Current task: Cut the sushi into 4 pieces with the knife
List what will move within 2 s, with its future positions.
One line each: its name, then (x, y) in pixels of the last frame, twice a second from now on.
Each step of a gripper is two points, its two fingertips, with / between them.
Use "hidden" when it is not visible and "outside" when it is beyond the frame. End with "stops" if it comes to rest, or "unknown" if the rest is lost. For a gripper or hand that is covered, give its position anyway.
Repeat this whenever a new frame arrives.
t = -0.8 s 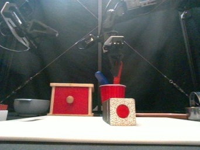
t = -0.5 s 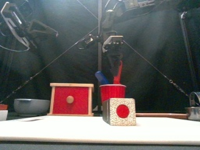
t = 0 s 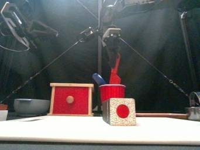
red plastic knife: (114, 79) (115, 52) (112, 54) (109, 55) (106, 57)
robot's left gripper: (51, 33)/(51, 33) (51, 32)/(51, 32) (54, 34)/(53, 31) (59, 37)/(54, 23) (69, 50)/(67, 37)
robot's right gripper: (112, 58)/(112, 58) (119, 32)/(119, 32) (126, 23)/(126, 24) (129, 37)/(129, 38) (126, 43)/(125, 44)

